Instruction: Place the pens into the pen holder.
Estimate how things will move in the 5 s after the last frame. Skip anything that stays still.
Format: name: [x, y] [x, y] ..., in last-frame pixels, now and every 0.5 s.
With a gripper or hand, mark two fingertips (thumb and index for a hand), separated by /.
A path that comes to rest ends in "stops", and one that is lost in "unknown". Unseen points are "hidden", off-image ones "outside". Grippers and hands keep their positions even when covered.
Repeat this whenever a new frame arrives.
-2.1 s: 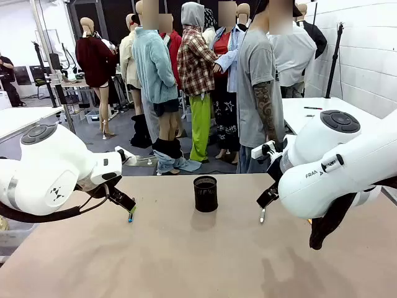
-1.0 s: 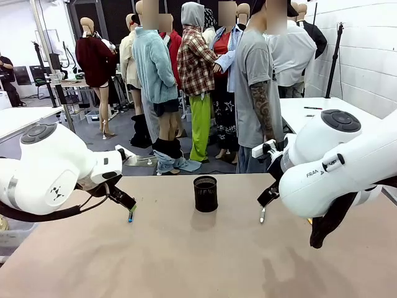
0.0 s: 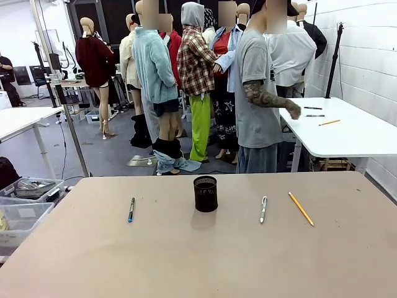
yellow pencil with white eraser: [301, 209] [301, 209] [301, 209] [301, 209] [301, 209] [301, 209] [301, 209] [301, 209] [303, 209] [296, 187] [274, 153]
orange-yellow pencil: [329, 122] [329, 122] hidden hidden hidden [304, 86] [302, 86] [301, 85] [302, 85] hidden hidden
hand (tattooed arm) on the left: [300, 113]/[298, 119] [325, 118]/[323, 122] [320, 116]/[320, 120] [312, 107]/[314, 111] [306, 97]/[307, 102] [300, 88]/[301, 93] [310, 105]/[311, 111] [313, 112]/[315, 116] [312, 105]/[315, 109] outside outside
robot's right gripper: outside [376, 132]/[346, 141] [322, 160]/[299, 170] [322, 165]/[299, 174] [311, 176]/[290, 183] [308, 193]/[288, 198] [308, 199]/[287, 203] [305, 201]/[292, 204] [297, 203]/[295, 203] [297, 193]/[295, 194] [269, 146]/[268, 147]

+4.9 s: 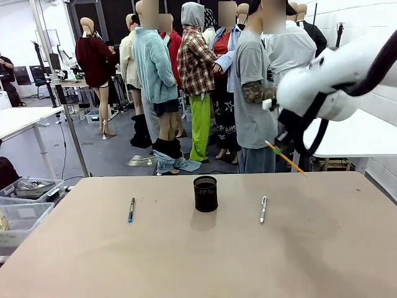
yellow pencil with white eraser: [286, 158] [233, 136] [210, 140] [200, 151] [197, 164] [198, 174] [199, 186] stops
orange-yellow pencil: hidden hidden hidden [300, 88] hidden hidden hidden hidden hidden hidden [311, 79]
hand (tattooed arm) on the left: outside outside outside outside [300, 92]/[302, 97] [303, 97]/[304, 102] [311, 98]/[308, 104] outside outside outside [307, 81]/[309, 86]
robot's right gripper: [280, 154]/[279, 154] [227, 126]/[226, 127] [203, 134]/[203, 134] [193, 142]/[193, 143] [192, 156]/[192, 157] [193, 162]/[193, 164] [202, 160]/[202, 165] [252, 150]/[241, 158] [288, 162]/[269, 170] [276, 171]/[255, 177] [277, 191]/[254, 195]

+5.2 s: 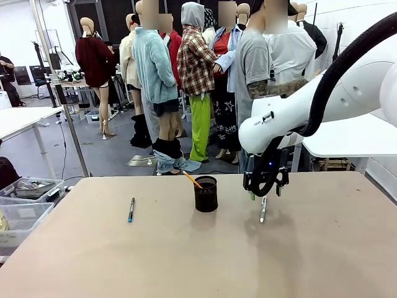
white pen with grey grip: [263, 210] [263, 210] [263, 210] [263, 210] [264, 210] [259, 188] [231, 156] [227, 153] [235, 160] [267, 157] [339, 166]
orange-yellow pencil: [311, 79] [309, 82] [309, 83] [284, 88] [256, 95] [223, 108] [213, 115] [214, 118] [207, 117] [198, 135] [205, 163]
grey and white pen: hidden hidden hidden hidden hidden hidden hidden hidden [205, 125] [201, 144] [206, 170]
black pen with red tip: hidden hidden hidden hidden [255, 97] [223, 108] [211, 114] [213, 117] [207, 118] [199, 138] [205, 164]
hand (tattooed arm) on the left: [307, 81]/[309, 86] [303, 85]/[305, 90] [304, 84]/[306, 89] [280, 90]/[281, 96] [255, 95]/[256, 102] [223, 105]/[226, 113] [211, 111]/[216, 120] [214, 115]/[219, 124] [210, 116]/[218, 126] [203, 132]/[214, 145] [210, 160]/[217, 169]
hand on the right: outside outside outside outside [259, 90]/[251, 97] [225, 102]/[217, 110] [218, 109]/[206, 118] [225, 113]/[213, 126] [230, 119]/[219, 132] [227, 124]/[214, 137] [223, 127]/[210, 140]
robot's right gripper: [278, 196]/[254, 199] [279, 201]/[254, 203] [274, 206]/[255, 208] [265, 206]/[257, 206] [262, 205]/[259, 206] [263, 185]/[260, 186] [219, 149]/[218, 150] [228, 148]/[229, 149] [230, 156]/[231, 157] [256, 155]/[256, 156] [342, 159]/[342, 160]

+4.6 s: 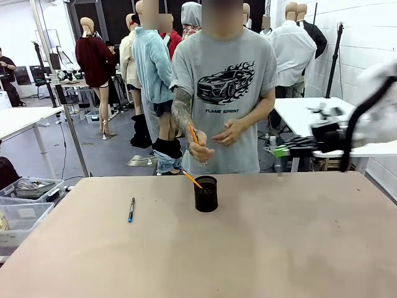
white pen with grey grip: [277, 156] [354, 168] [321, 158] [275, 143] [233, 140] [215, 149] [207, 158] [202, 168] [200, 181] [200, 187] [200, 187]
orange-yellow pencil: [197, 141] [207, 168] [208, 184] [209, 190] stops
grey and white pen: [200, 151] [207, 174] [206, 190] [206, 196] stops
black pen with red tip: [198, 144] [207, 169] [209, 184] [210, 190] stops
hand (tattooed arm) on the left: [202, 138]/[213, 151] [212, 165]/[218, 173] [198, 147]/[207, 150] [182, 150]/[185, 155] [171, 167]/[168, 173] [169, 173]/[166, 179] [171, 173]/[168, 179] [177, 172]/[174, 179] [181, 172]/[178, 178] stops
hand on the right: [225, 125]/[212, 138] [222, 127]/[210, 141] [220, 131]/[208, 143] [230, 150]/[226, 161] [239, 167]/[241, 175] [241, 171]/[244, 178] [242, 171]/[245, 178] [244, 171]/[247, 178] [246, 171]/[249, 178] stops
robot's right gripper: [271, 153]/[272, 155] [351, 162]/[352, 163] [332, 158]/[332, 160] [270, 136]/[269, 137] [227, 133]/[226, 134] [212, 146]/[211, 147] [205, 153]/[204, 154] [199, 163]/[198, 164] [201, 170]/[200, 172] [212, 156]/[210, 160] [284, 144]/[277, 150]

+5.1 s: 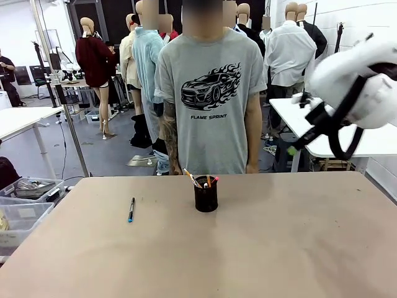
robot's left gripper: outside outside outside outside [61, 148]/[30, 140] [110, 153]/[84, 151] [104, 148]/[78, 145] [134, 171]/[110, 174] [143, 191]/[119, 192] [144, 202]/[120, 204] [144, 208]/[120, 209]
robot's right gripper: [299, 147]/[291, 153] [361, 162]/[345, 166] [372, 167]/[354, 169] stops

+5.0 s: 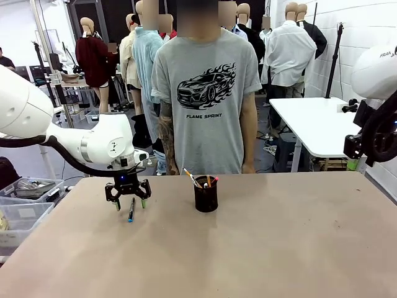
black pen with blue tip: [131, 210] [131, 210] [133, 209] [135, 202] [150, 173] [193, 134] [209, 124] [210, 131] [209, 141] [209, 155] [208, 165]
robot's left gripper: [144, 208]/[120, 209] [142, 210]/[127, 211] [137, 210]/[133, 211] [137, 208]/[134, 207] [152, 172]/[149, 172] [205, 132]/[203, 132] [208, 128]/[207, 128] [212, 133]/[211, 133] [210, 142]/[209, 142] [209, 156]/[208, 156] [209, 165]/[208, 164]

